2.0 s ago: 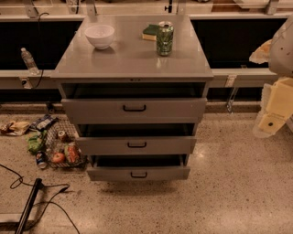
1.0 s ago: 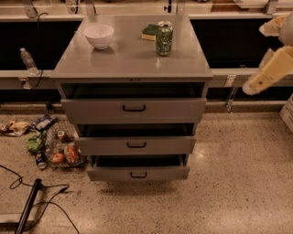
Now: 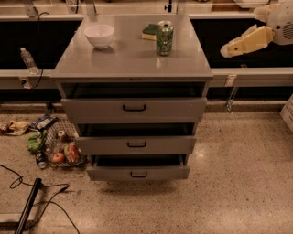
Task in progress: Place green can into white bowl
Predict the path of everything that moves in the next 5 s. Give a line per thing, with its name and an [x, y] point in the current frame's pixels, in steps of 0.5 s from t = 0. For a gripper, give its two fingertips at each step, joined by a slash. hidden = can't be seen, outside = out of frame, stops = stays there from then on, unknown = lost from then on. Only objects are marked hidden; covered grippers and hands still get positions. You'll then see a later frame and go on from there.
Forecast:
green can: [165, 39] [165, 39] [165, 39] [165, 39] [165, 39] [165, 39] [165, 39] [165, 39] [161, 39] [154, 37] [145, 32]
robot gripper: [223, 52]/[255, 13] [192, 54]/[225, 25] [167, 47]/[198, 25] [158, 42]/[183, 21] [155, 45]/[180, 22] [155, 41]/[178, 20] [156, 35]/[177, 18] [149, 35]/[167, 20] [145, 37]/[159, 25] [143, 36]/[152, 26] [135, 31]/[144, 23]

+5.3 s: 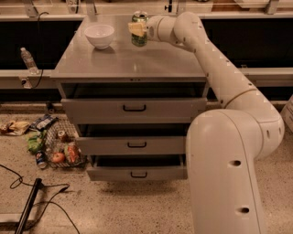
green can: [140, 29] [123, 21] [108, 11] [106, 10] [103, 12] [100, 15] [96, 20] [94, 24] [96, 28] stops
robot gripper: [130, 27]/[139, 20] [113, 18]/[122, 12] [97, 7]/[107, 2] [95, 7]/[105, 2] [92, 10]/[102, 4] [89, 14]/[99, 8] [85, 19]/[95, 12] [78, 23]/[92, 13] [73, 29]/[89, 15] [80, 27]/[96, 12] [95, 18]/[111, 3]

